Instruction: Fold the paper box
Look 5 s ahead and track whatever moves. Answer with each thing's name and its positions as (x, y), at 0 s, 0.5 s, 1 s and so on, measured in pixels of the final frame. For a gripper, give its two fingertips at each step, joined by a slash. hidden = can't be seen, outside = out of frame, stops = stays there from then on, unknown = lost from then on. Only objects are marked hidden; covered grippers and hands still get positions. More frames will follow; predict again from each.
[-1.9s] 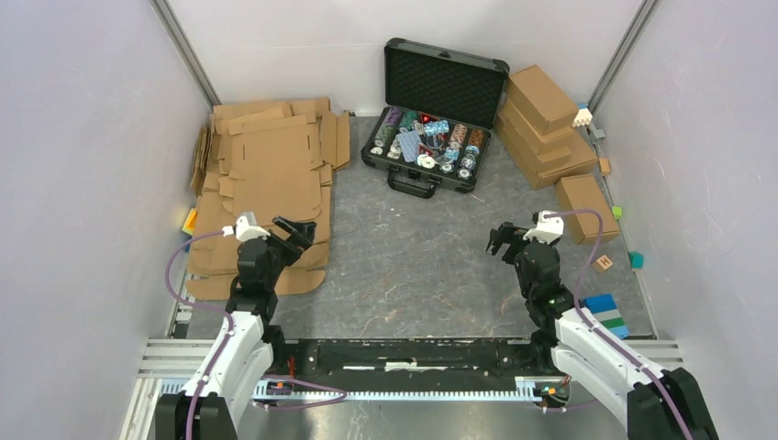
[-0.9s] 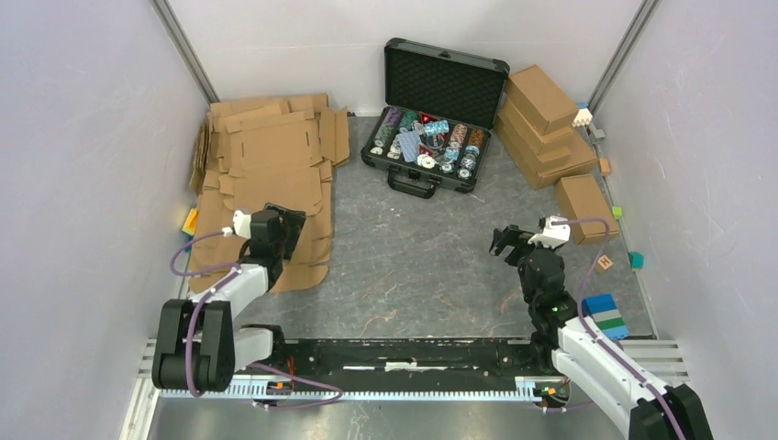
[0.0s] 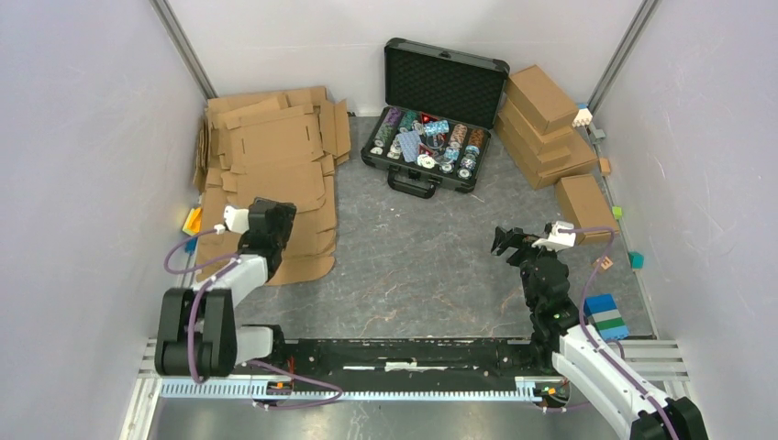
brown cardboard box blank: (276, 162) (277, 156) (276, 150) (275, 145) (275, 146) (275, 150) (275, 152) (276, 145) (276, 141) stops
robot's left gripper: (283, 228)/(289, 204) (290, 212)/(295, 192) (293, 201)/(295, 190) (287, 190)/(287, 185) (284, 185)/(284, 185) (276, 203)/(277, 185) (282, 209)/(283, 187) (286, 196)/(286, 182) (284, 188)/(284, 173) (286, 194)/(286, 182) (281, 181)/(281, 181)
robot's right gripper: (499, 227)/(530, 234) (497, 227)/(528, 233) (496, 222)/(527, 227) (492, 220)/(522, 223) stops

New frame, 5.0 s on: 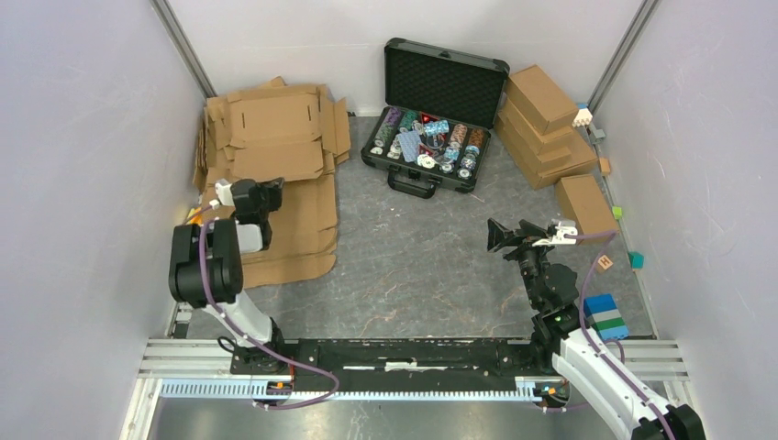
brown cardboard box blank: (276, 137) (267, 167) (287, 168) (343, 176) (403, 230) (417, 248) (419, 249) (418, 247) (417, 247) stops
robot's left gripper: (281, 178)/(281, 178) (273, 194)/(273, 194) (279, 205)/(279, 205) (314, 185)/(314, 185) (362, 240)/(362, 240) (359, 255)/(362, 254) (358, 261)/(370, 256) (365, 254)/(375, 250) (372, 256)/(373, 255) stops
robot's right gripper: (490, 218)/(520, 219) (489, 219)/(518, 219) (488, 222)/(517, 223) (485, 225)/(515, 226) (486, 228)/(515, 229) (466, 243)/(492, 239) (471, 258)/(493, 253) (473, 259)/(486, 256) (467, 261)/(482, 257) (466, 250)/(494, 243) (468, 245)/(492, 240)

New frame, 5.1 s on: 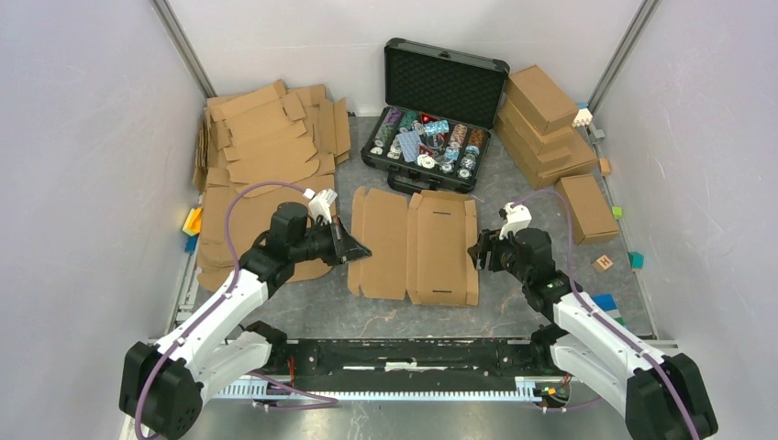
robot's left gripper: (370, 252)/(370, 252) (371, 253)/(371, 253) (371, 251)/(371, 251) (380, 241)/(382, 241) (377, 243)/(384, 246) (374, 243)/(374, 243) (372, 241)/(372, 241) (370, 243)/(378, 246) (364, 235)/(377, 241) (363, 241)/(363, 241) (366, 243)/(366, 243)
robot's right gripper: (470, 248)/(492, 244) (466, 251)/(485, 248) (470, 251)/(470, 251) (474, 234)/(474, 234) (475, 234)/(476, 234) (463, 243)/(487, 236) (469, 244)/(480, 242) (470, 237)/(470, 237) (472, 224)/(472, 224) (466, 222)/(467, 221) (461, 235)/(478, 228)

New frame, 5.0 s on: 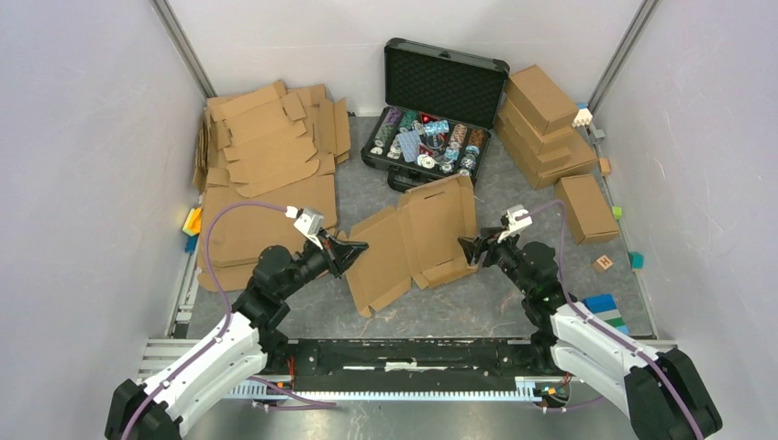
brown cardboard box blank: (412, 243) (414, 240) (415, 241) (415, 242) (416, 243) (416, 243) (417, 241) (421, 240) stops
robot's left gripper: (366, 242)/(366, 242) (372, 238)/(372, 238) (371, 237)/(371, 237) (373, 238)/(373, 238) (373, 239)/(373, 239) (372, 240)/(372, 240) (375, 237)/(375, 237) (383, 239)/(383, 239) (394, 245)/(394, 245) (400, 244)/(400, 244) (402, 238)/(402, 238)
robot's right gripper: (459, 237)/(479, 228) (459, 259)/(487, 250) (452, 272)/(474, 260) (448, 277)/(470, 262) (453, 270)/(481, 256) (454, 258)/(482, 246) (448, 257)/(469, 245) (454, 259)/(473, 249) (453, 260)/(472, 250) (447, 266)/(473, 250) (442, 271)/(466, 253)

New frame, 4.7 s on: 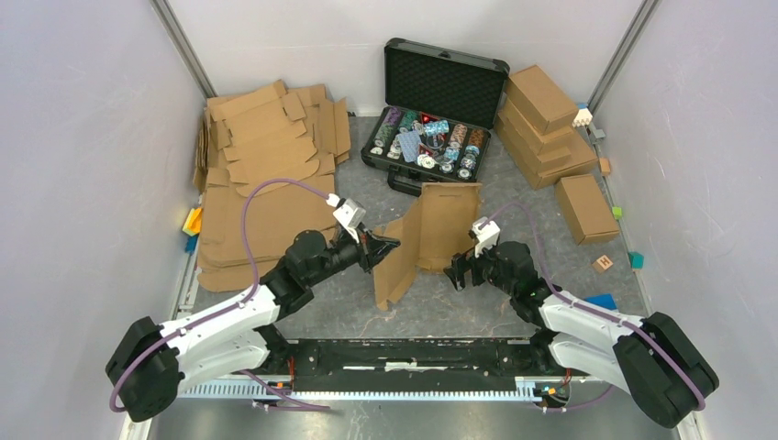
robot's right gripper: (444, 268)/(469, 252) (441, 273)/(464, 255) (445, 271)/(467, 257) (451, 264)/(464, 258) (452, 256)/(463, 253) (444, 249)/(462, 245) (438, 251)/(457, 245) (439, 246)/(455, 242) (437, 247)/(457, 241) (430, 255)/(456, 247) (425, 250)/(454, 245)

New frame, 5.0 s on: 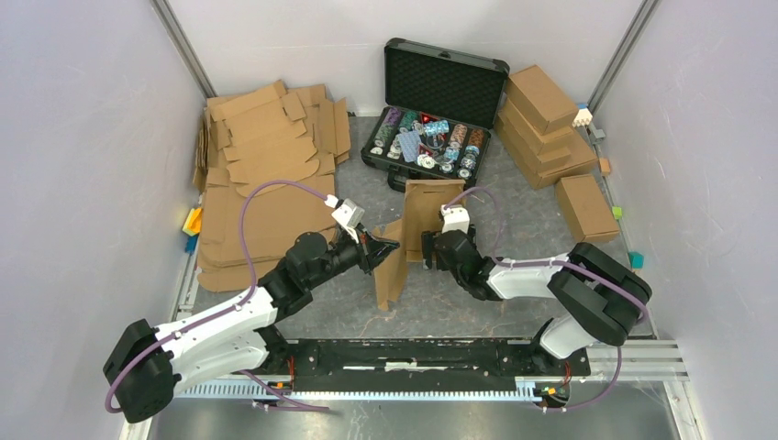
brown cardboard box blank: (418, 235) (418, 235) (418, 239) (419, 241) (414, 245) (409, 272) (399, 287) (395, 285) (395, 284) (392, 266) (388, 241)
robot's left gripper: (399, 243)/(399, 243) (399, 243)/(399, 243) (389, 246)/(389, 246) (383, 252)/(383, 252) (380, 238)/(380, 238) (384, 229)/(384, 229) (374, 217)/(394, 230) (339, 258)/(364, 266) (332, 274)/(353, 277) stops
robot's right gripper: (425, 250)/(454, 245) (426, 250)/(455, 245) (435, 254)/(466, 245) (446, 244)/(478, 232) (452, 221)/(487, 203) (435, 224)/(467, 202) (445, 245)/(473, 228) (437, 247)/(459, 230) (425, 243)/(443, 226) (427, 245)/(435, 237) (445, 237)/(445, 237)

